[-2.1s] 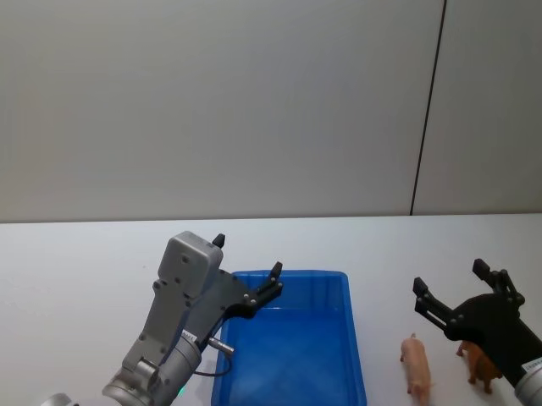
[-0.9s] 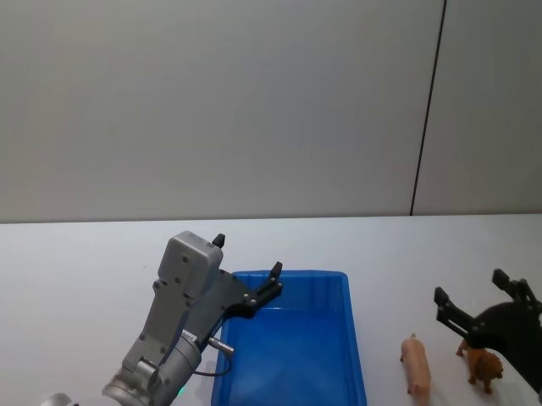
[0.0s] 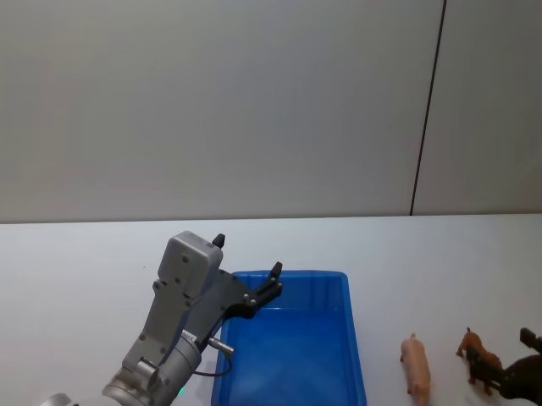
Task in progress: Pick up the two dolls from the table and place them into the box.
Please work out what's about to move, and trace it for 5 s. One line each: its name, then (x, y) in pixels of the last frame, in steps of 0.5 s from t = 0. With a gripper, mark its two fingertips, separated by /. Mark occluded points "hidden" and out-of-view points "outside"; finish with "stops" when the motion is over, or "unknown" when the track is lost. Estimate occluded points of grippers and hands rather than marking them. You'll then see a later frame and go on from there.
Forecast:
brown toy lion: (480, 360) (480, 356) (480, 352) (463, 320) (410, 287) (348, 300) (308, 328) (274, 358) (254, 376) stops
pink toy pig: (417, 369) (417, 369) (417, 369) (417, 369) (417, 369) (417, 369) (417, 369) (417, 369) (417, 369) (417, 369) (411, 359)
robot's right gripper: (470, 355)/(521, 337) (470, 367)/(507, 355) (473, 366)/(494, 359) (461, 328)/(482, 320) (407, 295)/(427, 284) (340, 312)/(358, 298) (316, 329)/(350, 303) (355, 326)/(396, 298) (392, 343)/(435, 319) (405, 378)/(448, 355) (408, 391)/(437, 376)

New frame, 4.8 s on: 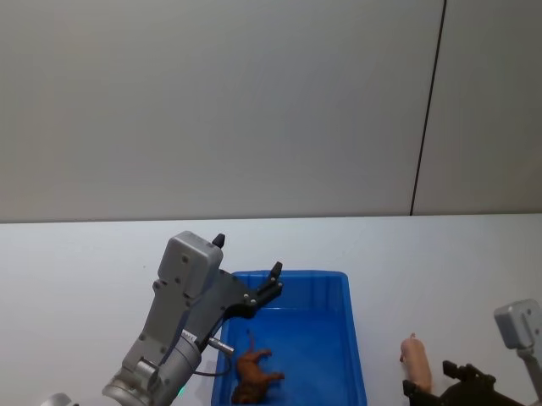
pink toy pig: (417, 369) (403, 344) (390, 319) (377, 293) (315, 319) (282, 333) (270, 341) stops
robot's left gripper: (220, 236)/(275, 263) (220, 236)/(275, 263) (220, 236)/(275, 263) (220, 236)/(275, 263) (220, 236)/(275, 263) (220, 236)/(275, 263) (220, 236)/(275, 263) (220, 236)/(274, 263) (191, 249)/(247, 275) (142, 285)/(199, 308) (121, 323)/(177, 343)
robot's right gripper: (406, 388)/(443, 369) (414, 390)/(432, 381) (417, 361)/(428, 355) (385, 318)/(396, 311) (329, 320)/(340, 310) (304, 327)/(334, 302) (341, 327)/(380, 297) (379, 327)/(419, 301) (391, 327)/(432, 302) (395, 327)/(436, 302) (396, 327)/(437, 302)

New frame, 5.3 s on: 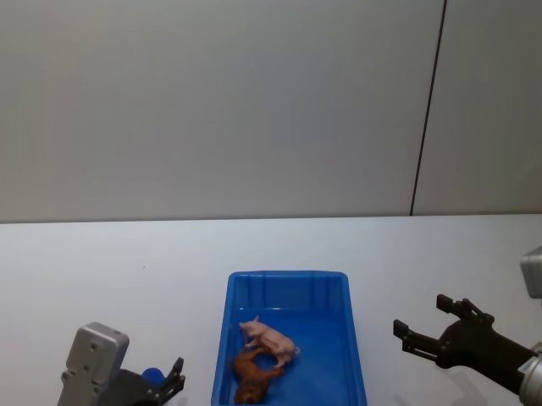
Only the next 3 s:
pink toy pig: (270, 341) (270, 341) (270, 341) (270, 341) (273, 340) (277, 337) (280, 336)
round blue toy: (150, 387) (150, 387) (150, 387) (157, 369) (183, 358) (220, 359) (249, 359)
robot's left gripper: (121, 340)/(176, 360) (124, 361)/(176, 380) (133, 369)/(171, 384) (144, 361)/(166, 370) (184, 306)/(201, 315) (247, 270)/(268, 285) (263, 244)/(307, 280)

